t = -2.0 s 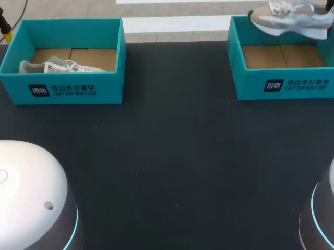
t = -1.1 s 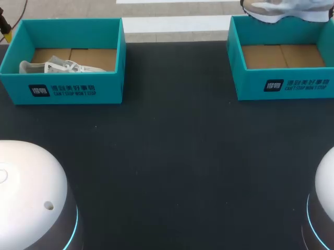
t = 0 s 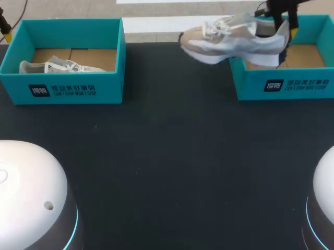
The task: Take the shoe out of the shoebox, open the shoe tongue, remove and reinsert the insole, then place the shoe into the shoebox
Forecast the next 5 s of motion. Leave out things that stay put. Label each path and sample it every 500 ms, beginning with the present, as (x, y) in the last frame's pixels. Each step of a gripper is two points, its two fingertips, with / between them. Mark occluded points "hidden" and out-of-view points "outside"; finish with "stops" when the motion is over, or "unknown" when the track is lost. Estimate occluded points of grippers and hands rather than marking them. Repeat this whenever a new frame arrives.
beige and white sneaker: (235, 40) (220, 54) (214, 62) (201, 76) (185, 95) (175, 111) (174, 123) (177, 142) (171, 149) stops
robot's right gripper: (284, 42)/(288, 41) (271, 56)/(276, 55) (270, 58)/(274, 57) (244, 78)/(248, 77) (228, 103)/(232, 102) (229, 107)/(233, 106) (225, 129)/(229, 129) (224, 147)/(228, 147) (217, 154)/(220, 154) (208, 154)/(224, 152) (196, 138)/(226, 132)

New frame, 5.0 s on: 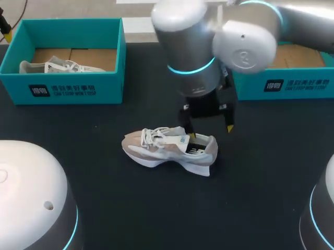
robot's right gripper: (196, 138)/(226, 132) (210, 134)/(237, 119) (220, 139)/(234, 116) (232, 145)/(236, 117) (256, 149)/(252, 122) (259, 151)/(255, 124) (265, 152)/(261, 124) (267, 159)/(262, 133) (260, 159)/(255, 134) stops

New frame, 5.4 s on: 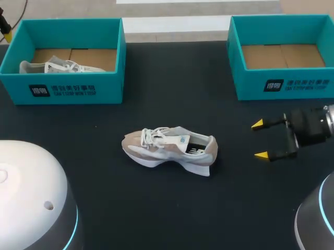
beige and white sneaker: (171, 149) (171, 149) (171, 149) (171, 149) (171, 149) (171, 149) (170, 149) (171, 149) (175, 149) stops
robot's right gripper: (254, 157)/(252, 133) (233, 166)/(237, 142) (231, 167)/(237, 143) (223, 168)/(229, 145) (212, 168)/(220, 145) (201, 170)/(209, 148) (196, 168)/(203, 146) (195, 168)/(201, 149) (205, 166)/(208, 146) (208, 162)/(208, 142) (207, 162)/(207, 143)

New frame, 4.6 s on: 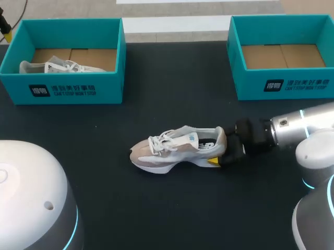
robot's left gripper: (8, 43)/outside (8, 43)/outside (16, 45)/outside (45, 62)/(15, 70) (57, 61)/(31, 76) (75, 66)/(55, 85) (85, 69)/(80, 90) (82, 72)/(92, 89) (104, 99)/(128, 110) (130, 115)/(160, 115) (131, 119)/(160, 109)

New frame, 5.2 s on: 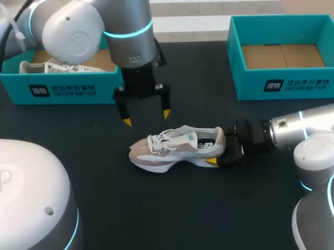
robot's left gripper: (133, 124)/(162, 117) (154, 133)/(184, 131) (167, 136)/(197, 134) (174, 133)/(203, 134) (178, 137)/(205, 140) (171, 139)/(197, 142) (165, 139)/(190, 143) (171, 141)/(184, 144) (164, 136)/(165, 137) (146, 140)/(147, 141) (131, 142)/(142, 145)

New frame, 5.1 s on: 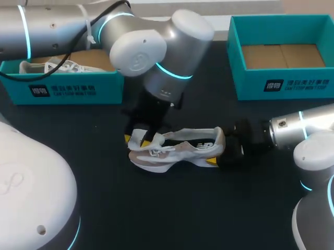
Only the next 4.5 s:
robot's left gripper: (128, 143)/(140, 146) (119, 139)/(142, 149) (126, 117)/(152, 128) (150, 98)/(167, 112) (184, 110)/(185, 113) (187, 135)/(187, 135) (193, 137)/(193, 137) (198, 142)/(198, 143) (199, 146)/(199, 147) (193, 148)/(193, 149)

